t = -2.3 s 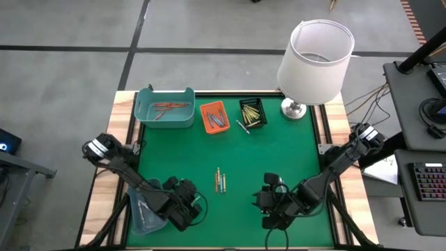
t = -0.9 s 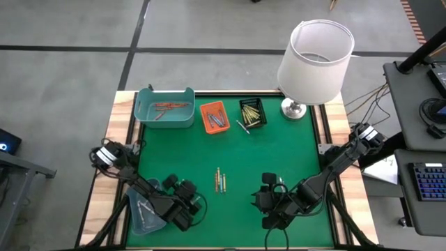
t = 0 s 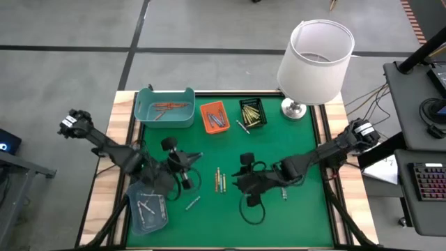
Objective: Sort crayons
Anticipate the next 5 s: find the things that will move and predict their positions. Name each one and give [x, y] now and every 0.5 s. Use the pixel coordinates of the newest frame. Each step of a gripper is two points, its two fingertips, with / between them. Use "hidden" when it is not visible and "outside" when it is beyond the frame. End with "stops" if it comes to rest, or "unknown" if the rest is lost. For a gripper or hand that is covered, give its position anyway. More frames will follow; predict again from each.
blue crayon: [197, 156] hidden hidden hidden [212, 114] stops
robot's left gripper: [200, 155]/[200, 155] [203, 122]/[203, 122] [196, 103]/[196, 103] [215, 108]/[215, 108] [213, 104]/[215, 106] [217, 107]/[219, 110] [207, 109]/[209, 113] [203, 108]/[205, 112] stops
robot's right gripper: [234, 182]/[233, 176] [223, 143]/[223, 137] [227, 125]/[228, 120] [233, 130]/[234, 125] [234, 132]/[235, 128] [239, 124]/[241, 120] [240, 123]/[242, 118] [248, 138]/[248, 135] [247, 135]/[247, 135] [248, 128]/[248, 128] [246, 127]/[247, 127]

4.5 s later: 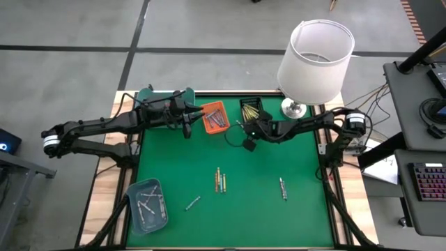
white crayon: [242, 127] [243, 127] [243, 126] [243, 126] [243, 126] [243, 126] [243, 126] [243, 126] hidden hidden [243, 145]
robot's left gripper: [203, 109]/[205, 113] [203, 109]/[205, 113] [203, 111]/[204, 115] [203, 111]/[205, 114] [203, 111]/[205, 114] [203, 111]/[205, 114] [203, 111]/[205, 115] [203, 111]/[205, 115] [204, 111]/[205, 115] [207, 120]/[208, 124] [209, 128]/[209, 132]
robot's right gripper: [248, 128]/[248, 128] [246, 127]/[247, 127] [244, 134]/[244, 134] [246, 135]/[246, 135] [247, 134]/[247, 134] [246, 133]/[249, 130] [245, 135]/[248, 132] [245, 134]/[246, 133] [246, 134]/[246, 134] [246, 137]/[246, 137] [247, 139]/[248, 139]

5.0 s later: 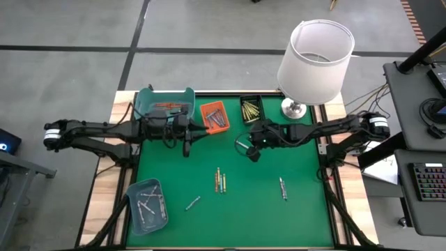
white crayon: [243, 145] [242, 144] [241, 143] [239, 143] [230, 140] [222, 138] [215, 137] [215, 137] [215, 137] [211, 146] [206, 155]
robot's left gripper: [209, 128]/[209, 132] [209, 132]/[210, 137] [209, 132]/[210, 137] [209, 131]/[209, 135] [205, 133]/[205, 138] [208, 134]/[208, 144] [215, 133]/[216, 143] [220, 135]/[220, 139] [220, 137]/[220, 137] [220, 137]/[220, 137] [216, 146]/[216, 146]
robot's right gripper: [247, 139]/[248, 139] [243, 147]/[245, 143] [243, 149]/[245, 146] [239, 145]/[239, 145] [219, 142]/[219, 142] [217, 138]/[217, 138] [217, 138]/[217, 138] [217, 138]/[217, 138] [217, 138]/[217, 137] [219, 139]/[219, 137] [224, 141]/[225, 136]

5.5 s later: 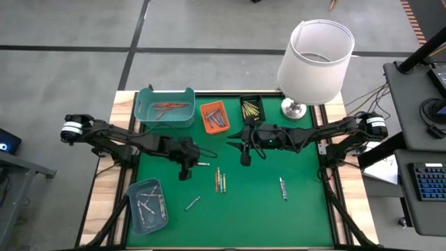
white crayon: [201, 164] [201, 164] [201, 164] [197, 160] [174, 178] hidden hidden hidden hidden [144, 193] [144, 193]
robot's left gripper: [198, 162]/[198, 163] [199, 159]/[200, 166] [200, 163]/[200, 166] [196, 161]/[196, 161] [173, 178]/[173, 178] [149, 201]/[149, 201] [140, 194]/[141, 197] [145, 193]/[146, 196] [179, 188]/[179, 190] [193, 169]/[192, 171] [193, 171]/[193, 173]
robot's right gripper: [227, 142]/[227, 138] [227, 142]/[227, 138] [227, 142]/[227, 138] [227, 142]/[227, 138] [227, 141]/[227, 138] [226, 141]/[227, 138] [227, 144]/[227, 141] [229, 153]/[230, 150] [235, 172]/[236, 170] [264, 178]/[265, 175] [287, 186]/[289, 183]

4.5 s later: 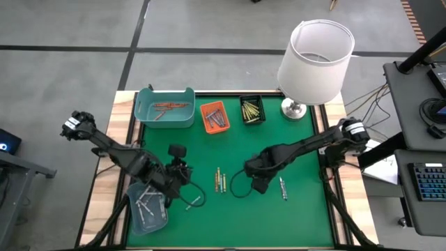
robot's left gripper: [193, 169]/[192, 171] [193, 171]/[193, 173] [195, 188]/[196, 194] [195, 195]/[197, 201] [194, 194]/[196, 199] [195, 195]/[196, 198] [199, 194]/[199, 194] [219, 185]/[219, 185] [222, 155]/[222, 155] [210, 108]/[210, 108] [202, 92]/[202, 92]
robot's right gripper: [264, 178]/[265, 175] [287, 186]/[289, 183] [281, 182]/[283, 179] [280, 184]/[281, 181] [277, 191]/[278, 188] [276, 191]/[277, 188] [272, 190]/[273, 187] [255, 182]/[256, 179] [249, 176]/[250, 173] [236, 143]/[236, 140] [239, 123]/[240, 121]

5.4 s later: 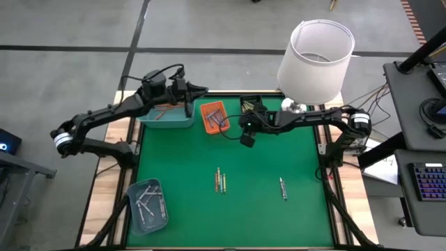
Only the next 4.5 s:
robot's left gripper: [207, 90]/[207, 90] [221, 96]/[221, 96] [217, 102]/[217, 102] [214, 101]/[216, 103] [217, 120]/[218, 123] [214, 152]/[213, 156] [209, 152]/[208, 157] [210, 153]/[209, 157] [210, 151]/[209, 156] [210, 149]/[210, 153]
robot's right gripper: [243, 125]/[244, 123] [250, 128]/[251, 125] [257, 131]/[258, 129] [253, 142]/[255, 139] [261, 176]/[263, 174] [283, 188]/[285, 187] [282, 188]/[284, 187] [283, 185]/[285, 184] [281, 183]/[283, 181] [278, 184]/[281, 182]

